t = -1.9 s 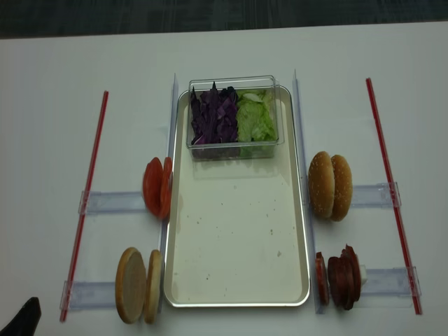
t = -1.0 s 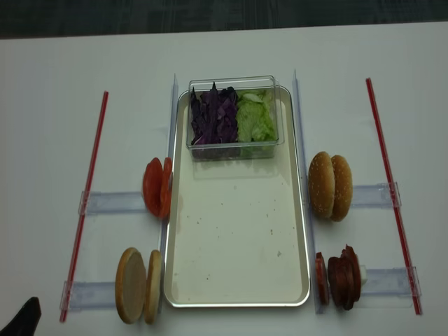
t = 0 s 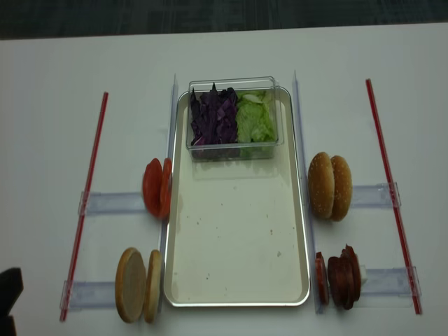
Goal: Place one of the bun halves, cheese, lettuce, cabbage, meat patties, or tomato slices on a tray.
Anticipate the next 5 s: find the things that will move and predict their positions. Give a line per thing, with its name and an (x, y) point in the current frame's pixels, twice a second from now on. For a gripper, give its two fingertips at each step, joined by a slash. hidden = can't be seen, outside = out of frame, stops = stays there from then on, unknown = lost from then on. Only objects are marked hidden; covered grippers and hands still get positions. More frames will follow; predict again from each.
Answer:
black robot gripper: (20, 270)/(14, 270) (37, 247)/(32, 255) (59, 248)/(42, 259) (68, 257)/(46, 264) (73, 257)/(46, 262) (84, 258)/(52, 263) (110, 264)/(76, 265) (144, 273)/(112, 270) (167, 285)/(133, 281) (168, 284)/(136, 281) (167, 286)/(142, 284)

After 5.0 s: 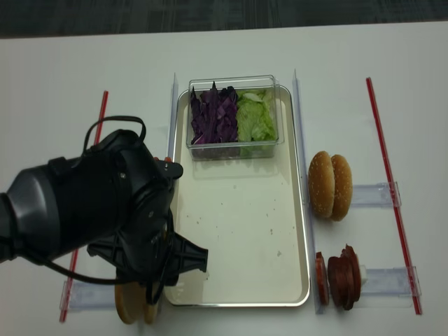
plain bottom bun half: (153, 286) (151, 286) (148, 282) (156, 257) (175, 246) (194, 233) (215, 222) (232, 211) (239, 210) (241, 217) (244, 224)
black robot gripper: (167, 286)/(142, 284) (156, 285)/(145, 284) (154, 280)/(143, 278) (162, 254)/(152, 252) (177, 240)/(166, 239) (194, 224)/(183, 224) (212, 213)/(202, 216) (226, 202)/(218, 207) (232, 200)/(226, 207) (235, 207)/(228, 214) (238, 214)/(231, 221)

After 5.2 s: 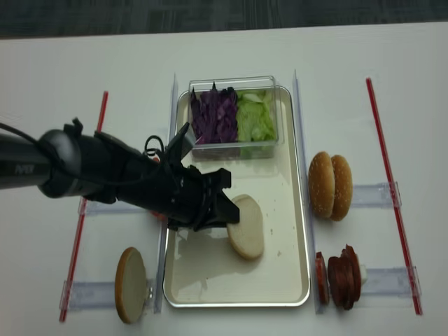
plain bottom bun half: (245, 227) (242, 230) (239, 234) (238, 237) stops
black robot gripper: (239, 216)/(232, 223) (243, 217)/(227, 230) (248, 220)/(222, 237) (245, 225)/(219, 241) (236, 227)/(207, 238) (222, 227)/(187, 233) (192, 230)/(155, 229) (163, 233)/(123, 224) (147, 231)/(107, 219) (125, 219)/(85, 208) (80, 191)/(35, 189)

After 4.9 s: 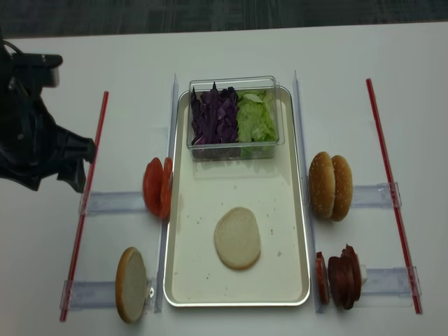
black robot gripper: (81, 191)/(36, 190) (76, 198)/(35, 197) (58, 234)/(38, 239) (44, 285)/(25, 301) (43, 297)/(34, 326) (36, 290)/(33, 326) (24, 294)/(20, 294) stops

